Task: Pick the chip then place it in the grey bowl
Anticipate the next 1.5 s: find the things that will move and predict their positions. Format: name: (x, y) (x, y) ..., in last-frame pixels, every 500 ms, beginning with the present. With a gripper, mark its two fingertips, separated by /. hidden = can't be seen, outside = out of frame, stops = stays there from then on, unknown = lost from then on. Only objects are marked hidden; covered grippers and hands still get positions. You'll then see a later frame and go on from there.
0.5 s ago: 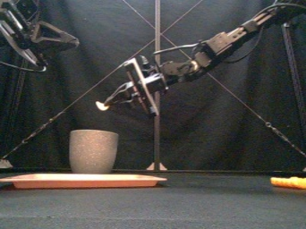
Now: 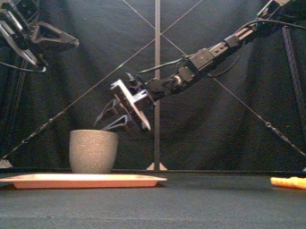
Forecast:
robot's right gripper: (90, 115)/(100, 130) (116, 74)/(122, 91) (174, 49)/(172, 68) (210, 40)/(210, 42)

